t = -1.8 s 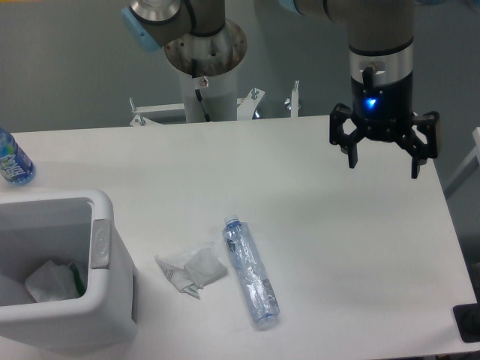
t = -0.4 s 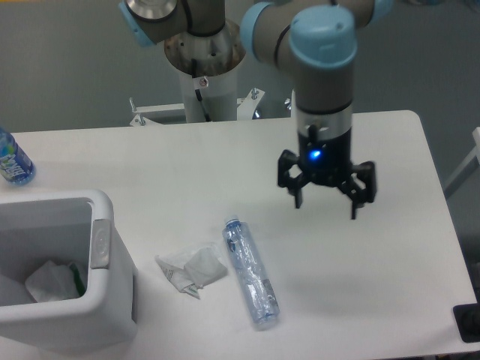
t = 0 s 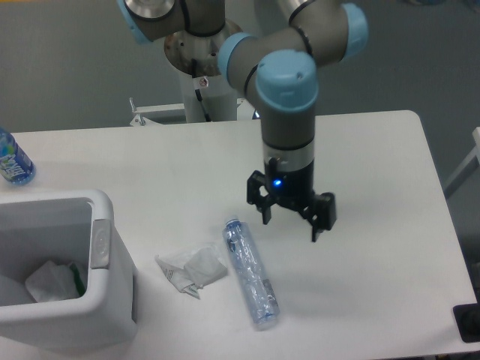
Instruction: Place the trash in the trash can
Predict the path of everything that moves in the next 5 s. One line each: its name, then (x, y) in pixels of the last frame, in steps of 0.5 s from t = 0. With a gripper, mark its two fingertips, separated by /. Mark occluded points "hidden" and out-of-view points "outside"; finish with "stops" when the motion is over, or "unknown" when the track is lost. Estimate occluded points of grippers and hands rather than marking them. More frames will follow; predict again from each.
crumpled white wrapper: (192, 270) (192, 270) (192, 270) (192, 270) (192, 270) (187, 271) (182, 273) (193, 263) (198, 246) (153, 228) (57, 219)
gripper: (312, 239)/(267, 223) (261, 255)/(232, 228) (247, 261)/(220, 232) (232, 271)/(208, 241) (212, 270)/(193, 239) (209, 266)/(199, 253) (204, 260)/(204, 260) (211, 258)/(211, 258) (236, 219)/(236, 219) (181, 207)/(181, 207) (83, 201)/(83, 201)

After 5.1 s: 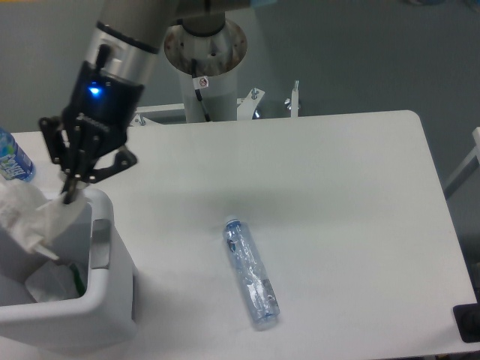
crumpled white wrapper: (36, 217) (54, 272) (56, 276) (59, 280) stops
gripper: (64, 198)/(64, 198) (51, 224)/outside (77, 222)/(12, 192) (231, 237)/(162, 237) (327, 242)/(265, 256) (349, 262)/(293, 275) (302, 297)/(253, 305) (291, 301)/(247, 307) (283, 303)/(241, 309) (282, 301)/(240, 308) (279, 301)/(238, 308)

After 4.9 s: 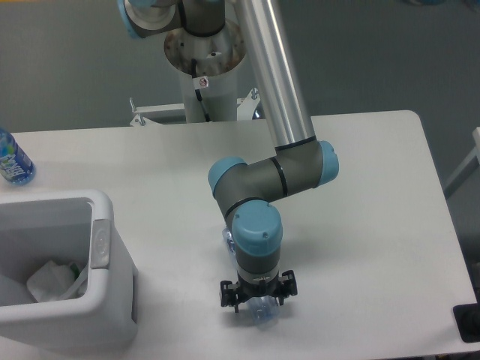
clear empty plastic bottle: (251, 272) (250, 273) (249, 273) (250, 271) (253, 273) (252, 279) (221, 280) (165, 275) (88, 268) (33, 273) (34, 279)
gripper: (281, 301)/(240, 307) (274, 303)/(244, 308) (272, 301)/(245, 305) (272, 300)/(245, 304) (279, 299)/(249, 303) (282, 315)/(247, 318) (269, 313)/(225, 313) (198, 303)/(146, 297) (109, 290)/(54, 278) (34, 305)/outside (20, 316)/outside

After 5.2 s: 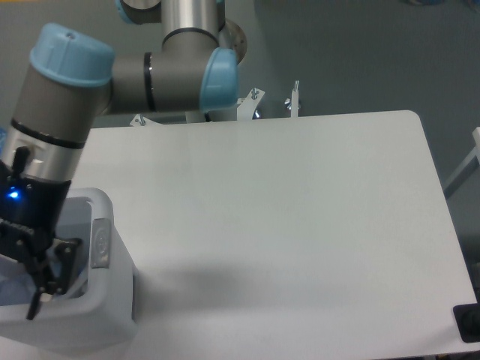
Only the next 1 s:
gripper: (22, 312)/outside (145, 291)/(67, 282) (294, 229)/(223, 235)

